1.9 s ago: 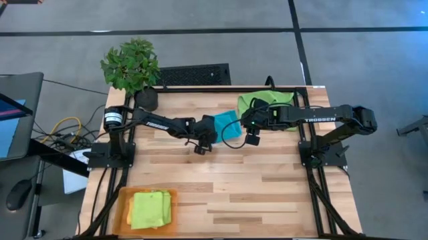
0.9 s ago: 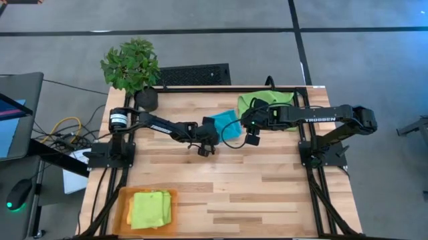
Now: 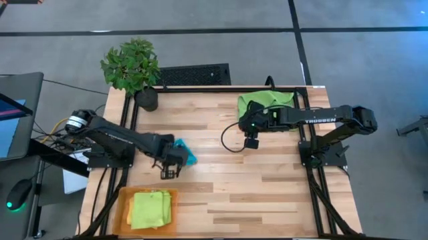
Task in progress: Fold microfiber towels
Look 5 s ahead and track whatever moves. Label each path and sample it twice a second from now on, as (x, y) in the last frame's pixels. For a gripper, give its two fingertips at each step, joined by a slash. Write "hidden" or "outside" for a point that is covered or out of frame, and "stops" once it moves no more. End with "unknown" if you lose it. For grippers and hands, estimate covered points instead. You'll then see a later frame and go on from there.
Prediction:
teal microfiber towel: (182, 153) (174, 173) (167, 191) (164, 196) (161, 200) (159, 205) (156, 210) stops
robot's left gripper: (173, 160)/(173, 160) (159, 182)/(159, 182) (157, 198)/(157, 198) (155, 214)/(155, 214) (153, 225)/(153, 225) (155, 220)/(157, 223) (153, 214)/(155, 219) (167, 174)/(170, 178) (180, 135)/(182, 138) (180, 127)/(181, 131) (182, 127)/(183, 131)
robot's right gripper: (242, 130)/(243, 123) (233, 144)/(233, 136) (233, 150)/(232, 142) (233, 151)/(232, 143) (232, 151)/(231, 143) (232, 151)/(231, 143) (233, 152)/(232, 144) (239, 138)/(239, 131) (249, 111)/(251, 105) (258, 110)/(258, 104) (260, 110)/(260, 104)

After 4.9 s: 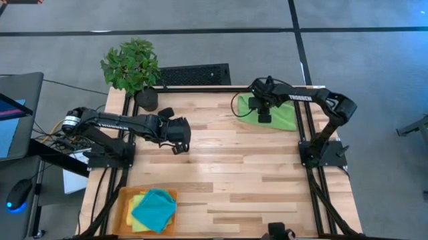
green microfiber towel: (267, 110) (267, 110) (266, 110) (265, 110) (264, 112) (260, 117) (258, 119) (258, 119) (258, 119) (258, 119) (255, 120)
robot's left gripper: (181, 127)/(182, 131) (182, 127)/(184, 131) (182, 127)/(184, 131) (182, 128)/(184, 131) (186, 130)/(188, 133) (216, 116)/(217, 120) (233, 112)/(234, 116) (240, 105)/(242, 109) (240, 103)/(241, 106) (238, 107)/(238, 107) (237, 109)/(237, 109)
robot's right gripper: (260, 110)/(260, 105) (258, 114)/(258, 108) (256, 107)/(256, 103) (253, 104)/(253, 103) (247, 101)/(247, 101) (243, 107)/(243, 107) (242, 107)/(242, 107) (243, 105)/(243, 105) (243, 105)/(243, 105) (244, 107)/(244, 105) (242, 115)/(243, 110)

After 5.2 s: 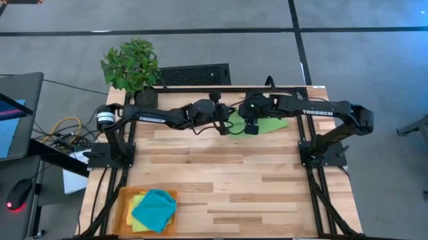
green microfiber towel: (253, 121) (240, 124) (228, 127) (221, 124) (221, 124) (222, 124) (220, 125) (214, 125) (213, 122) (218, 118) (223, 118)
robot's left gripper: (237, 109)/(237, 109) (223, 106)/(223, 106) (218, 100)/(218, 100) (213, 100)/(213, 101) (212, 101)/(212, 101) (213, 103)/(213, 103) (215, 104)/(215, 104) (212, 99)/(212, 99) (206, 99)/(206, 99) (199, 88)/(199, 88) (201, 80)/(201, 80)
robot's right gripper: (242, 116)/(243, 110) (240, 115)/(240, 109) (237, 116)/(238, 111) (227, 114)/(228, 108) (218, 113)/(219, 107) (217, 108)/(219, 103) (218, 110)/(220, 105) (220, 114)/(222, 109) (228, 107)/(229, 106) (246, 87)/(246, 86) (250, 76)/(250, 76)

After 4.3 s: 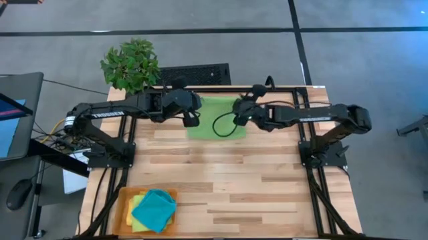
green microfiber towel: (217, 118) (221, 118) (225, 118) (229, 121) (232, 135) (236, 142) stops
robot's left gripper: (198, 96)/(198, 96) (202, 76)/(202, 76) (201, 102)/(201, 102) (200, 134)/(200, 134) (197, 158)/(197, 158) (191, 162)/(191, 162) (199, 158)/(199, 158) (204, 157)/(204, 163) (220, 168)/(218, 174) (230, 177)/(228, 183) (229, 175)/(226, 181)
robot's right gripper: (240, 95)/(240, 95) (251, 75)/(251, 74) (250, 98)/(250, 97) (249, 132)/(249, 131) (251, 155)/(252, 155) (256, 164)/(256, 164) (254, 161)/(254, 161) (253, 160)/(253, 160) stops

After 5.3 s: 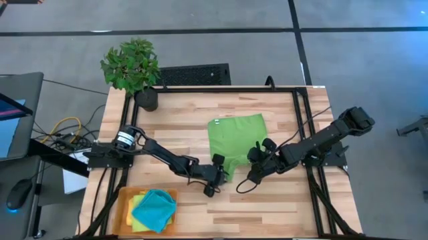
green microfiber towel: (237, 143) (237, 142) (237, 140) (237, 137) (237, 133) (237, 132) (237, 132) (237, 132) (237, 132) (237, 133) (229, 135)
robot's left gripper: (229, 174)/(227, 180) (228, 177)/(228, 178) (227, 167)/(227, 167) (220, 143)/(220, 143) (215, 128)/(215, 128) (214, 125)/(214, 125) (213, 124)/(215, 128) (217, 145)/(216, 151) (219, 144)/(218, 149) (216, 140)/(216, 145) (208, 144)/(208, 144)
robot's right gripper: (250, 160)/(250, 159) (250, 160)/(250, 159) (251, 157)/(251, 156) (250, 141)/(251, 140) (256, 120)/(256, 120) (254, 120)/(255, 119) (252, 122)/(256, 115) (250, 125)/(254, 118) (249, 129)/(252, 122) stops

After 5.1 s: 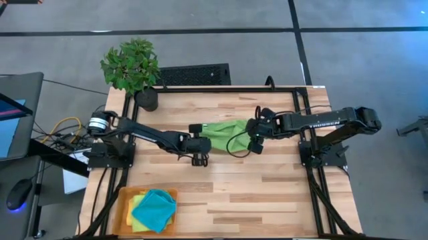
green microfiber towel: (227, 136) (227, 137) (226, 137) (225, 138) (224, 138) (223, 139) (223, 138) (221, 144) (219, 146) stops
robot's left gripper: (206, 144)/(206, 144) (206, 145)/(206, 145) (206, 145)/(206, 145) (206, 148)/(206, 148) (203, 150)/(203, 150) (207, 151)/(207, 151) (202, 156)/(202, 156) (202, 166)/(202, 166) (203, 169)/(203, 169) (201, 176)/(201, 176) (203, 173)/(203, 173)
robot's right gripper: (250, 134)/(253, 126) (247, 139)/(247, 131) (247, 132)/(247, 125) (246, 120)/(248, 113) (245, 131)/(247, 124) (241, 143)/(241, 136) (241, 137)/(242, 130) (238, 134)/(239, 127) (232, 134)/(232, 127) (228, 126)/(229, 119) (232, 130)/(232, 123)

